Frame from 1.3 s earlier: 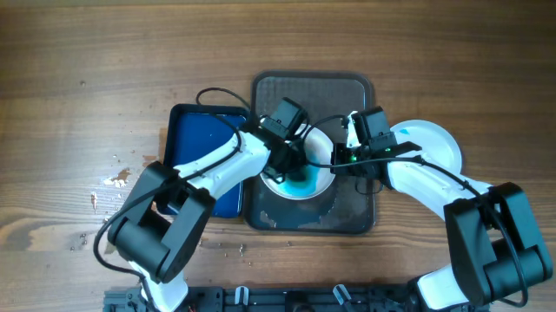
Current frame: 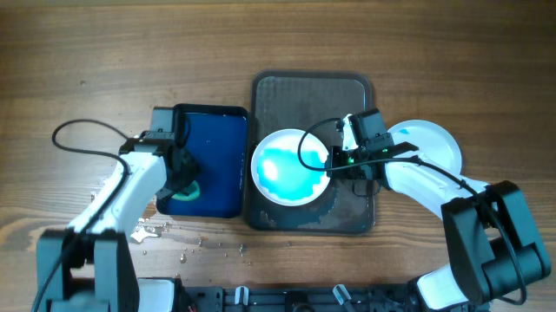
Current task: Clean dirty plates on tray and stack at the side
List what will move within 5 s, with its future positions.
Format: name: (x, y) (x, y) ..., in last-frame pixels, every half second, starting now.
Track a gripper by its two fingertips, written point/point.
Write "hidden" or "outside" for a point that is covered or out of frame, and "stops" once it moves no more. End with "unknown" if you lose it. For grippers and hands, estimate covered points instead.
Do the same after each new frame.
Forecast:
white plate: (291, 167) (272, 121) (229, 115) (223, 103) (224, 99) (224, 99) (242, 102) (354, 104) (413, 145) (420, 156) (420, 156)
robot's left gripper: (181, 180)/(181, 180) (165, 199)/(199, 176) (151, 194)/(189, 168) stops
robot's right gripper: (328, 165)/(328, 165) (336, 114)/(336, 114) (263, 108)/(263, 108) (246, 90)/(247, 90) (247, 92)/(247, 91) (245, 91)/(246, 91) (253, 88)/(253, 88) (395, 80)/(395, 81) (448, 155)/(462, 170) (373, 160)/(401, 169) (392, 182)/(409, 207)

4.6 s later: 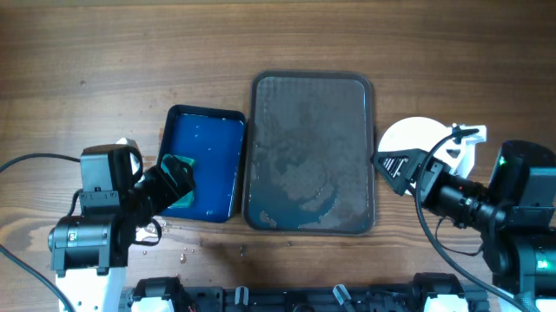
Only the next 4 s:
robot's left gripper: (151, 195)/(188, 169) (151, 195)/(188, 169) (151, 195)/(188, 169) (151, 195)/(188, 169) (139, 166)/(175, 150) (156, 169)/(190, 163) stops
robot's right gripper: (374, 157)/(398, 171) (395, 171)/(421, 184) (403, 156)/(443, 159) (398, 158)/(436, 160) (398, 158)/(436, 160) (398, 158)/(436, 160) (399, 158)/(438, 160) (406, 156)/(445, 161) (427, 153)/(466, 165)

